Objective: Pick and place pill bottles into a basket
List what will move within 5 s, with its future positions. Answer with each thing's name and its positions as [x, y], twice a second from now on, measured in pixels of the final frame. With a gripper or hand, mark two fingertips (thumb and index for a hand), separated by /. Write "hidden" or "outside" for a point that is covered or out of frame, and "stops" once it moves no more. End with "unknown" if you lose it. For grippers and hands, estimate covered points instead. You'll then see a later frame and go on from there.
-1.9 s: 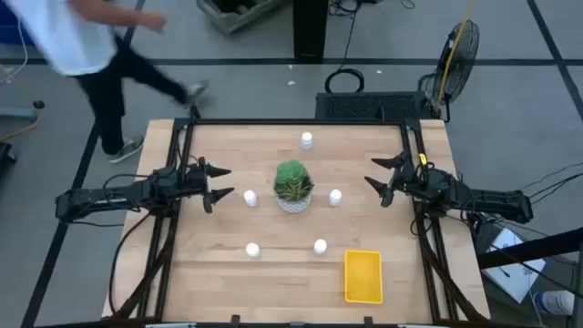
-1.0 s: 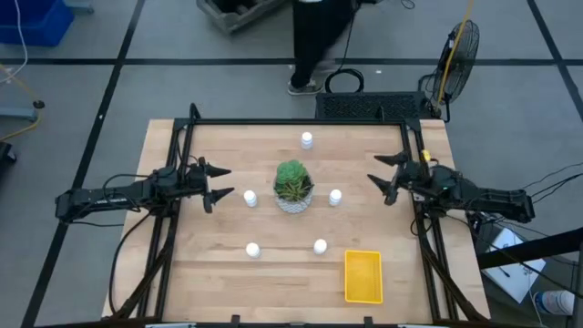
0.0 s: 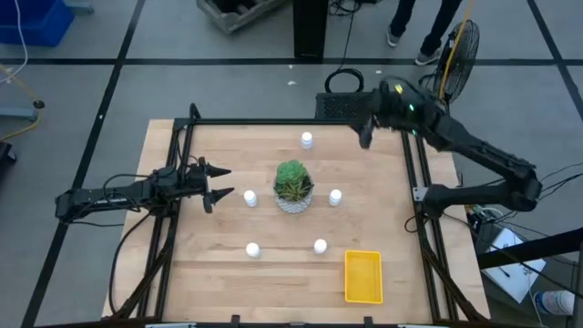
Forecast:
operator's hand: outside outside outside outside [357, 315]/[349, 299] [353, 314]/[343, 298] [348, 316]/[338, 300] [343, 317]/[333, 301] stops
robot's right gripper: [340, 118]/[348, 100] [326, 105]/[334, 91] [316, 105]/[322, 91] [316, 129]/[318, 114] [319, 134]/[320, 119] [309, 131]/[313, 117] [301, 133]/[305, 119] [302, 139]/[306, 125] [299, 143]/[303, 129] [302, 144]/[306, 130] [304, 143]/[307, 131]

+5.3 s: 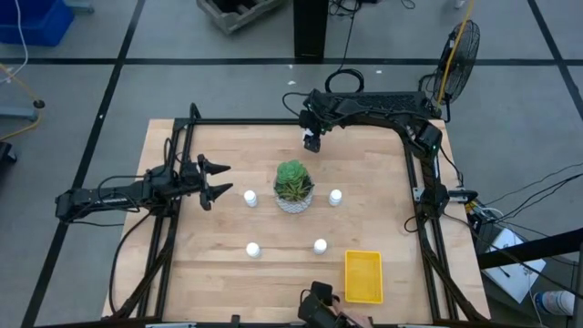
white pill bottle: [307, 140] [307, 140] [307, 140] [307, 140] [307, 138] [308, 138] [312, 137] [316, 138] [322, 147] [327, 161] [332, 189]
operator's hand: [341, 316]/[333, 301] [341, 316]/[333, 301] [341, 317]/[333, 301] [340, 317]/[332, 303] [340, 318]/[332, 304] [341, 319]/[334, 306] [345, 323]/[339, 312] [349, 326]/[344, 317] outside outside outside
robot's right gripper: [304, 140]/[308, 128] [304, 140]/[308, 129] [305, 141]/[308, 129] [304, 139]/[307, 129] [304, 138]/[307, 131] [307, 140]/[309, 133] [308, 140]/[311, 133] [316, 139]/[318, 131] [317, 149]/[319, 141] [324, 164]/[327, 155] [333, 181]/[335, 172]

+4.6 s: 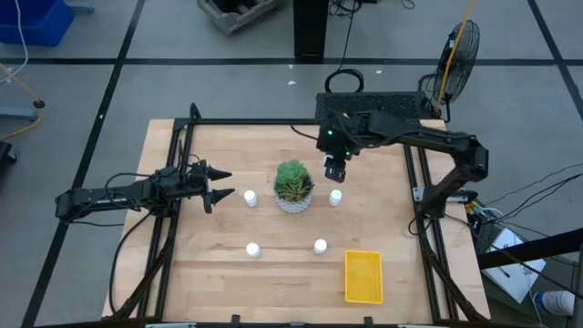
white pill bottle: [329, 164] [333, 195] [339, 224] [347, 248] [351, 267] [357, 280] [363, 286] [367, 290] [369, 289] [368, 284] [369, 279]
robot's right gripper: [326, 166]/[328, 157] [334, 189]/[335, 180] [336, 226]/[336, 216] [346, 249]/[347, 237] [348, 268]/[350, 258] [357, 283]/[359, 272] [365, 285]/[367, 274] [365, 291]/[367, 282] [368, 292]/[369, 282] [368, 282]/[369, 272] [370, 276]/[371, 266]

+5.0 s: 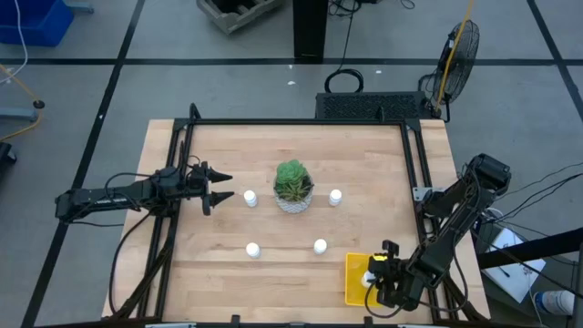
robot's left gripper: [233, 178]/[235, 193] [233, 179]/[235, 194] [233, 179]/[235, 194] [233, 180]/[235, 195] [234, 184]/[234, 199] [234, 187]/[234, 203] stops
robot's right gripper: [370, 276]/[371, 266] [370, 269]/[372, 260] [370, 269]/[372, 257] [366, 265]/[367, 250] [347, 211]/[349, 199] [335, 195]/[336, 183] [333, 196]/[333, 183] [334, 198]/[335, 186] [332, 198]/[333, 185] [335, 199]/[334, 186] [327, 169]/[335, 159]

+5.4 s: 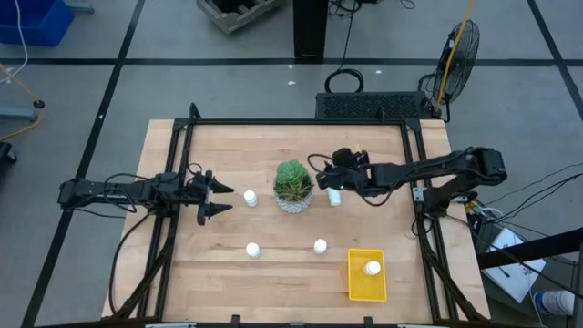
robot's right gripper: [326, 161]/[335, 156] [322, 192]/[324, 183] [332, 183]/[328, 174] [345, 165]/[339, 158] [349, 172]/[342, 166] [346, 177]/[339, 173] [341, 179]/[330, 176] [341, 183]/[327, 183] stops

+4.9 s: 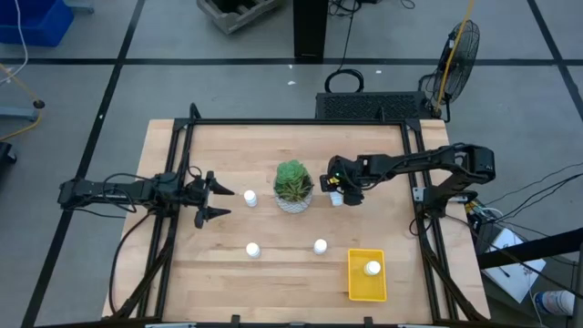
white pill bottle: [336, 195] [335, 195] [334, 200] [335, 202] hidden [332, 200] [331, 202] [328, 201] [327, 199] [335, 202] [343, 212]
robot's right gripper: [340, 184]/[327, 185] [338, 185]/[325, 186] [339, 194]/[326, 195] [340, 199]/[327, 200] [341, 203]/[327, 205] [341, 207]/[328, 209] [337, 207]/[327, 208] [336, 209]/[328, 210] [327, 207]/[321, 204] [335, 209]/[331, 204] [343, 226]/[346, 218]

